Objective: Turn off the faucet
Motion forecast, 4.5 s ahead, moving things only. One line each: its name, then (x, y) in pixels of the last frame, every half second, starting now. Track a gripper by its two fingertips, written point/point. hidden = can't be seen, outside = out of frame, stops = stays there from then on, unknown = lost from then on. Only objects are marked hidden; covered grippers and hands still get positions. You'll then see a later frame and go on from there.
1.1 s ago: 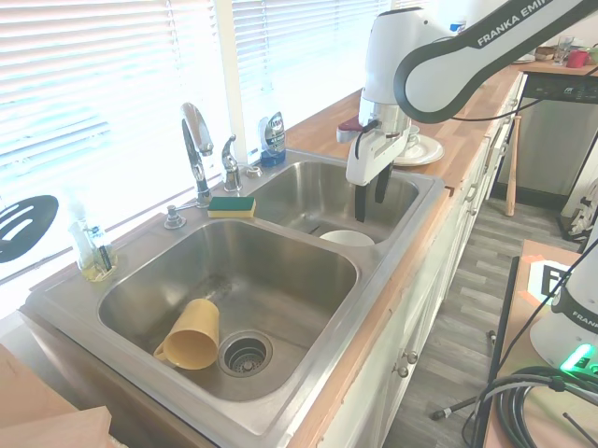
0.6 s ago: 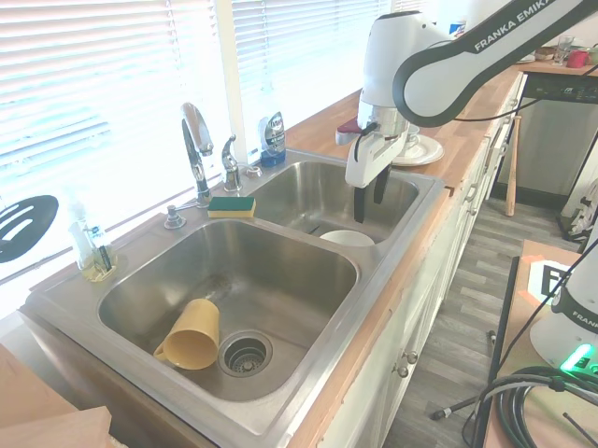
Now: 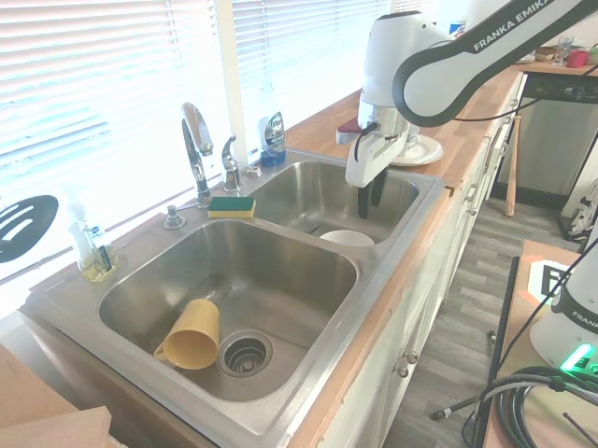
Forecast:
robot gripper: (363, 218)/(375, 206) (354, 205)/(359, 202) (308, 177)/(310, 175) (257, 142)/(259, 140) (228, 134)/(230, 132) (224, 140)/(226, 138) (227, 146)/(229, 144) (237, 152)/(238, 150) (252, 158)/(253, 156) (278, 176)/(280, 175)

